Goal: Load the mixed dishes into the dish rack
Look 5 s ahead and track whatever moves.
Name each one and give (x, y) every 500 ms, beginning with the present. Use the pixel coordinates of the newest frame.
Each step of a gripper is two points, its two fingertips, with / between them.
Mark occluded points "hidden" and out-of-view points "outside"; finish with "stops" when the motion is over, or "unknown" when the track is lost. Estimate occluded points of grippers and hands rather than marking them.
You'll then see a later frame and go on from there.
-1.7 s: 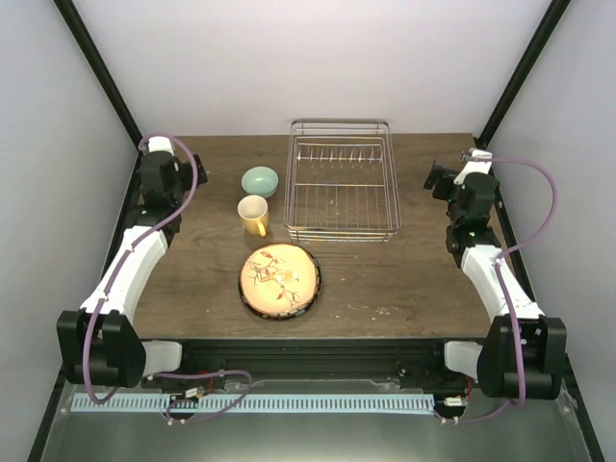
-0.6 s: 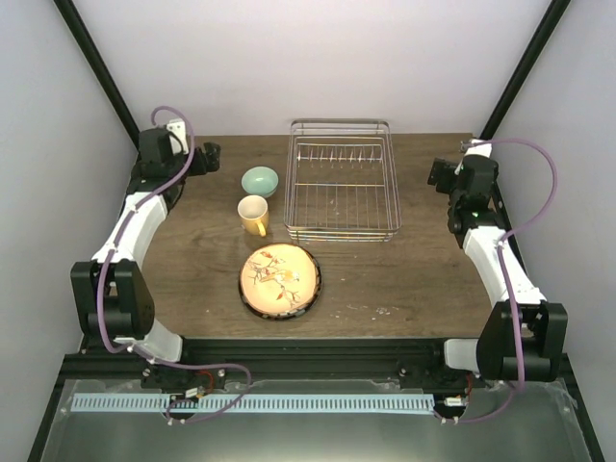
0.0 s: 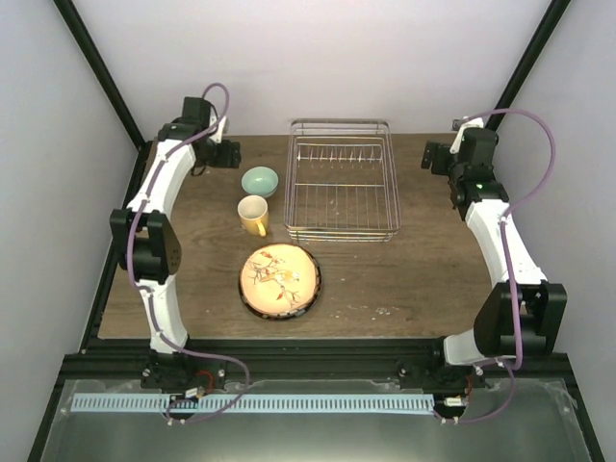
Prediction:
pale green bowl: (260, 182) (260, 182) (260, 182) (260, 182) (261, 182) (260, 176) (254, 159) (277, 137) (302, 141) (306, 146) (309, 151)
robot's left gripper: (210, 159)/(238, 160) (212, 187)/(241, 184) (223, 190)/(250, 187) (228, 189)/(253, 186) (242, 185)/(246, 185) (244, 182)/(245, 182) (244, 167)/(245, 166) (272, 139)/(272, 138) (300, 142)/(300, 142) (306, 147)/(305, 147) (308, 152)/(308, 152)
robot's right gripper: (429, 145)/(468, 149) (425, 148)/(464, 152) (424, 147)/(462, 151) (423, 151)/(460, 155) (418, 153)/(455, 157) (409, 151)/(444, 154) (389, 144)/(415, 147) (356, 151)/(358, 159) (334, 155)/(328, 164) (328, 145)/(319, 156) (325, 145)/(316, 157)

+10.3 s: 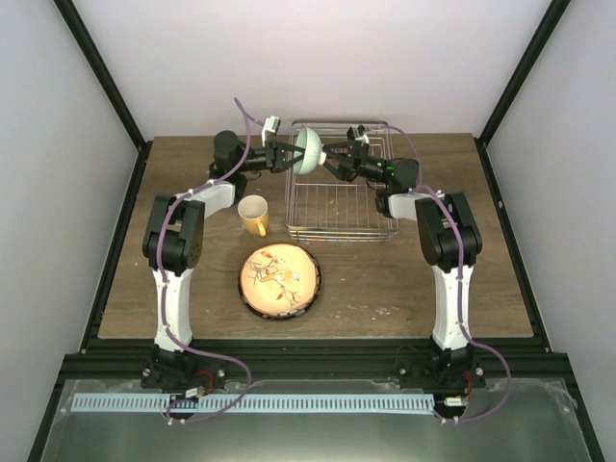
pale green bowl: (308, 151) (308, 152) (306, 156) (317, 160) (330, 164) (342, 168) (358, 192) (372, 210) (372, 211) (368, 216) (368, 220)
robot's left gripper: (307, 153)/(307, 153) (308, 155)/(308, 154) (311, 159)/(311, 157) (298, 165)/(298, 161) (266, 145)/(267, 142) (252, 142)/(257, 140) (252, 147)/(257, 145) stops
robot's right gripper: (323, 150)/(318, 157) (323, 151)/(318, 159) (321, 154)/(316, 162) (336, 156)/(332, 163) (347, 126)/(347, 130) (352, 157)/(361, 161) (359, 188)/(373, 190) (372, 199)/(387, 199) (372, 202)/(387, 201) (364, 201)/(380, 200) (366, 213)/(382, 212)

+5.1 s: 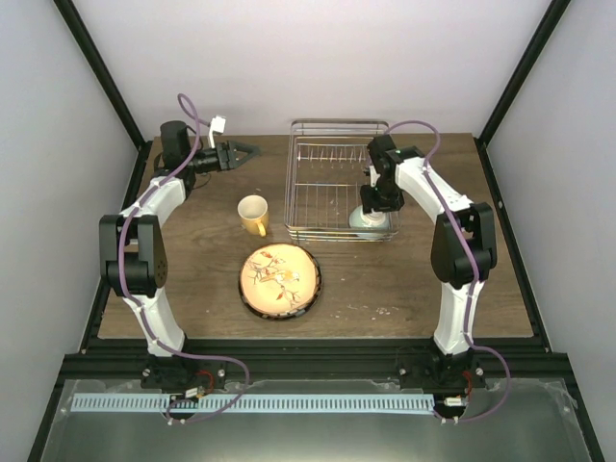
yellow mug: (254, 215) (254, 215) (254, 215) (254, 215) (254, 215) (255, 215) (259, 214) (262, 210) (253, 196) (253, 176) (278, 141)
robot's left gripper: (253, 151)/(258, 149) (253, 152)/(258, 149) (255, 158)/(261, 156) (251, 179)/(262, 177) (232, 200)/(250, 197) (233, 208)/(251, 204) (243, 209)/(248, 208) (250, 210)/(250, 210) (241, 216)/(242, 216) (232, 171)/(233, 171) (264, 137)/(264, 137)
robot's right gripper: (366, 212)/(381, 211) (366, 211)/(382, 210) (362, 208)/(385, 206) (341, 158)/(365, 156) (334, 156)/(355, 155) (335, 159)/(357, 158) (335, 161)/(357, 160) (337, 163)/(359, 162) (330, 180)/(349, 182) (321, 176)/(329, 184) (319, 165)/(320, 174)

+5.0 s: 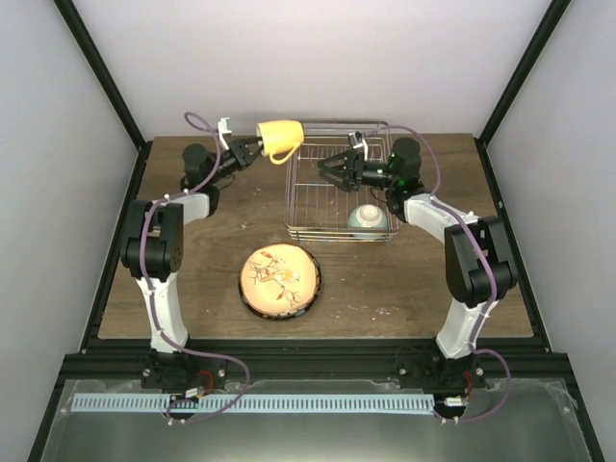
yellow mug: (280, 139) (284, 141) (291, 149) (293, 153) (292, 153) (290, 155) (296, 155) (312, 152) (322, 174) (323, 201) (321, 207)
robot's left gripper: (265, 137)/(265, 137) (266, 143)/(266, 143) (278, 151)/(279, 151) (279, 151)/(279, 150) (279, 149)/(279, 149) (278, 158)/(280, 157) (275, 171)/(281, 168) (245, 168)/(253, 165) (235, 164)/(244, 162) (236, 166)/(245, 164) (237, 169)/(246, 167)
robot's right gripper: (319, 165)/(319, 174) (313, 162)/(312, 171) (303, 157)/(302, 166) (302, 161)/(301, 166) (300, 163)/(300, 165) (299, 169)/(299, 170) (305, 166)/(306, 168) (317, 156)/(318, 157) (336, 194)/(338, 194) (333, 210)/(335, 209) (332, 215)/(334, 213)

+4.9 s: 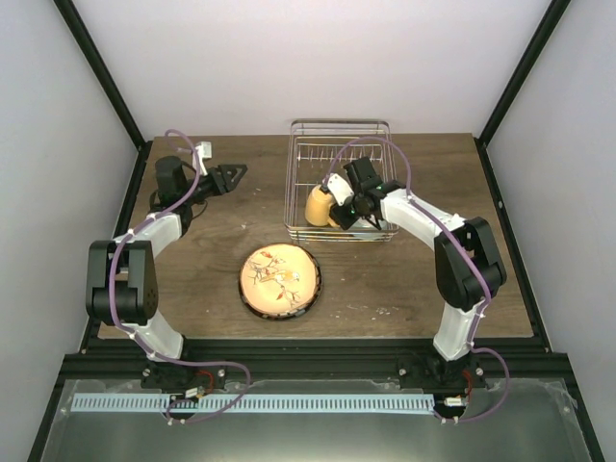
peach plate with bird pattern: (279, 279) (279, 279) (279, 279) (279, 279) (279, 279) (279, 279) (285, 279) (289, 277) (308, 280) (319, 283) (319, 283)
black striped plate: (280, 282) (280, 282) (280, 282) (280, 282) (280, 282) (280, 282) (280, 282) (280, 282) (294, 284) (302, 285) (302, 285)
robot's left gripper: (236, 169)/(246, 167) (237, 170)/(246, 168) (234, 177)/(245, 175) (241, 228)/(258, 226) (236, 263)/(253, 260) (241, 273)/(258, 268) (248, 272)/(253, 271) (253, 272)/(254, 272) (271, 272)/(272, 272) (284, 274)/(284, 274) (284, 275)/(284, 275)
robot's right gripper: (332, 215)/(334, 213) (329, 217)/(337, 209) (328, 202)/(352, 181) (326, 190)/(356, 181) (336, 193)/(362, 190) (340, 193)/(367, 190) (341, 192)/(368, 190) (340, 196)/(367, 193) (339, 250)/(362, 250) (344, 280)/(368, 283) (339, 279)/(357, 281)

